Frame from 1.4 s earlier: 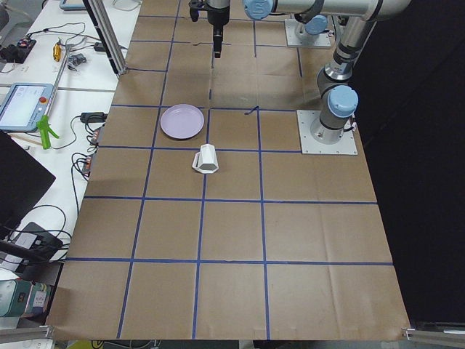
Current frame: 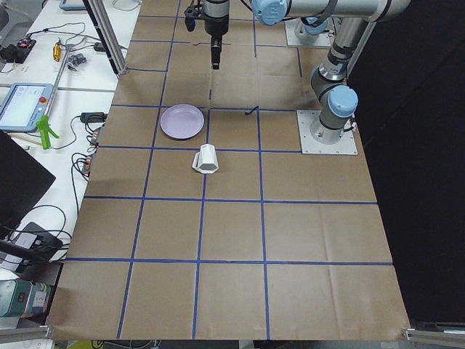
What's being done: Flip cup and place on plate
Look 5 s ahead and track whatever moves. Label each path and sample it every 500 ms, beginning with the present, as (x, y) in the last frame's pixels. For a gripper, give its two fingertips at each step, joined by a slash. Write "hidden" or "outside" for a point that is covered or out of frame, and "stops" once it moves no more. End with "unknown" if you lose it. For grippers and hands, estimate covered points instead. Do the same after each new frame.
white faceted cup: (206, 159) (206, 159) (206, 159) (206, 159) (206, 159) (206, 159) (204, 157) (200, 150) (193, 136) (187, 124) (182, 116)
black robot gripper: (215, 69)/(216, 64) (216, 115)/(217, 109) (212, 163)/(213, 154) (208, 155)/(209, 143) (207, 158)/(208, 146) (206, 162)/(207, 151) (204, 159)/(205, 152) (200, 152)/(201, 148) (192, 141)/(193, 137) (186, 129)/(186, 125) (182, 114)/(183, 110)

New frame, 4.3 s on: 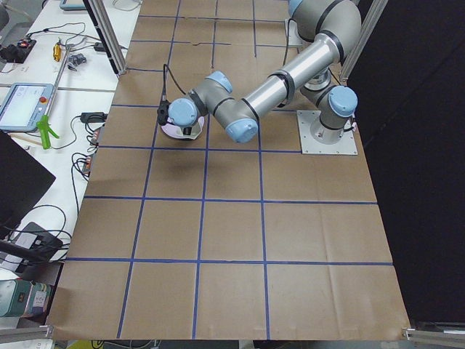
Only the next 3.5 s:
white faceted cup: (189, 127) (184, 119) (179, 111) (181, 112) (184, 114) stops
black robot gripper: (187, 134)/(187, 130) (183, 119)/(184, 115) (180, 104)/(180, 101) (183, 100)/(182, 96) (187, 96)/(184, 92) (192, 89)/(188, 84) (207, 62)/(204, 57) (214, 56)/(213, 50)

